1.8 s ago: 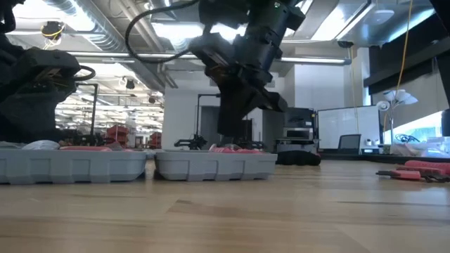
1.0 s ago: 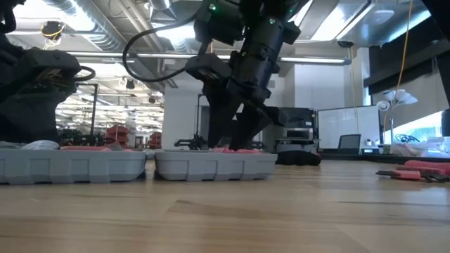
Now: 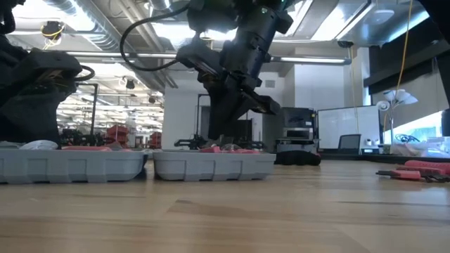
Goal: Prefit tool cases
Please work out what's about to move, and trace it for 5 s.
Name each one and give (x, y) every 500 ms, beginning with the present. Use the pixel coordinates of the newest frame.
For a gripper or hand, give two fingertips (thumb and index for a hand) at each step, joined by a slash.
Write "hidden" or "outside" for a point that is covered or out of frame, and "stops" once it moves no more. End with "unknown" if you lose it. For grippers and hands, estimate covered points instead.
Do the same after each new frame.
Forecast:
open grey tool case: (128, 166) (128, 166) (126, 166) (127, 166) (127, 166) (133, 165) (137, 164) (134, 164) (131, 164) stops
robot's right gripper: (214, 138)/(215, 138) (204, 140)/(217, 146) (208, 153)/(219, 156) (215, 151)/(215, 151) (211, 127)/(211, 127) (206, 153)/(206, 153) (223, 124)/(223, 124) (237, 139)/(237, 139) (228, 151)/(228, 151) (214, 137)/(214, 137) (212, 153)/(212, 153)

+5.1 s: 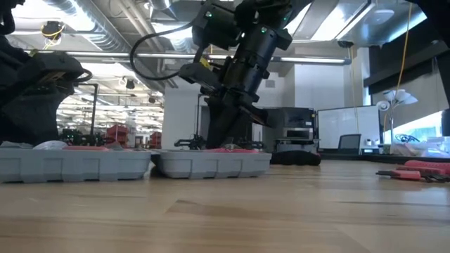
open grey tool case: (128, 164) (128, 164) (124, 165) (124, 165) (138, 165) (168, 166) (187, 167) stops
pink-handled pliers: (224, 150) (224, 150) (223, 150) (224, 150) (231, 150) (252, 151) (264, 151) (264, 151) (263, 151) (261, 151) (252, 147)
robot's left gripper: (46, 165)/(58, 158) (46, 165)/(58, 158) (46, 165)/(58, 158) (48, 164)/(60, 157) (54, 161)/(66, 153) (77, 169)/(90, 160) (88, 173)/(101, 164) (76, 176)/(90, 166) stops
robot's right gripper: (212, 150)/(212, 150) (213, 150)/(213, 150) (212, 152)/(212, 152) (212, 122)/(212, 122) (205, 128)/(221, 135) (237, 148)/(252, 149) (258, 151)/(270, 147) (245, 164)/(259, 161) (232, 143)/(244, 139) (240, 164)/(253, 158) (243, 161)/(245, 161)

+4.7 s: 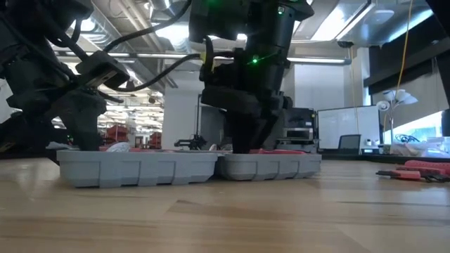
open grey tool case: (189, 167) (188, 168) (187, 168) (186, 168) (184, 169) (182, 169) (179, 169) (175, 169) (185, 169) (197, 168) (201, 167)
pink-handled pliers: (260, 151) (246, 144) (239, 139) (241, 136) (244, 134) (249, 141) (253, 149) (258, 153) (262, 153) (262, 153) (261, 149)
robot's left gripper: (74, 176)/(89, 166) (74, 176)/(89, 166) (74, 176)/(89, 166) (75, 176)/(88, 166) (75, 176)/(88, 166) (75, 176)/(88, 166) (76, 176)/(88, 166) (74, 177)/(85, 168) (93, 175)/(104, 167) (121, 171)/(131, 164) (124, 170)/(134, 163)
robot's right gripper: (241, 164)/(251, 160) (244, 157)/(245, 156) (240, 135)/(240, 135) (258, 127)/(259, 127) (244, 132)/(244, 132) (251, 138)/(256, 143) (251, 138)/(252, 140) (247, 109)/(249, 112) (252, 108)/(244, 112) (268, 147)/(252, 145) (269, 165)/(254, 160)

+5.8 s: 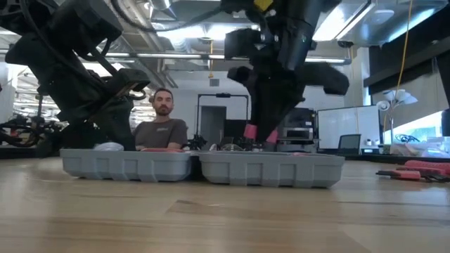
open grey tool case: (201, 167) (189, 167) (176, 167) (165, 167) (167, 167) (167, 167) (166, 167) (163, 167) (162, 168) (163, 169) (167, 168)
pink-handled pliers: (260, 137) (253, 126) (245, 115) (245, 115) (256, 131) (257, 140) (252, 145) (248, 149) (248, 151) (253, 150) (257, 151)
robot's left gripper: (122, 171)/(132, 165) (114, 169)/(123, 163) (101, 163)/(109, 158) (99, 163)/(106, 157) (100, 162)/(107, 156) (101, 162)/(107, 156) (98, 163)/(105, 158) (91, 164)/(96, 159) stops
robot's right gripper: (259, 138)/(257, 138) (256, 133)/(254, 133) (244, 103)/(245, 105) (238, 119)/(240, 122) (252, 137)/(256, 142) (254, 142)/(258, 146) (244, 156)/(252, 164) (240, 151)/(247, 158) (243, 157)/(251, 164) (250, 162)/(258, 169) (257, 156)/(264, 162)

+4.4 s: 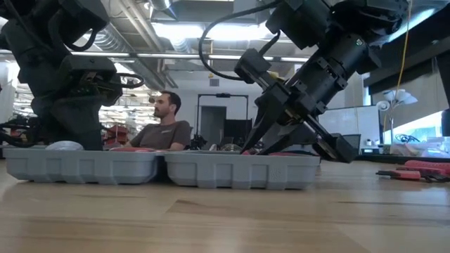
robot's right gripper: (249, 161)/(257, 168) (258, 158)/(266, 164) (251, 149)/(267, 161) (252, 151)/(267, 161) (253, 160)/(267, 169) (255, 160)/(258, 162) (249, 153)/(249, 153) (253, 155)/(257, 157) (255, 150)/(265, 156) (248, 143)/(248, 143) (241, 149)/(241, 149)

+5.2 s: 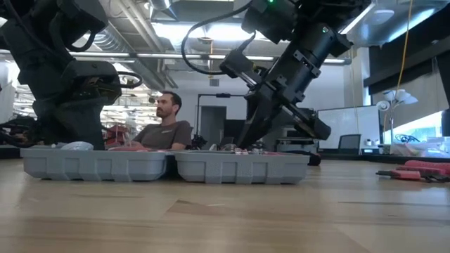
hand on the right: (129, 137)/(125, 134) (134, 122)/(129, 117) (150, 114)/(144, 109) (160, 110)/(153, 105) (161, 110)/(154, 105) (162, 110)/(155, 104) (164, 110)/(155, 104) (164, 110)/(155, 104) (157, 113)/(149, 108) (146, 117)/(139, 114) (135, 121)/(128, 120)
robot's right gripper: (242, 149)/(242, 149) (227, 138)/(227, 138) (231, 146)/(231, 146) (218, 141)/(218, 141) (223, 145)/(223, 145) (236, 151)/(236, 151) (216, 132)/(216, 132) (221, 152)/(221, 152) (223, 161)/(223, 161) (231, 150)/(231, 150) (244, 147)/(244, 147)

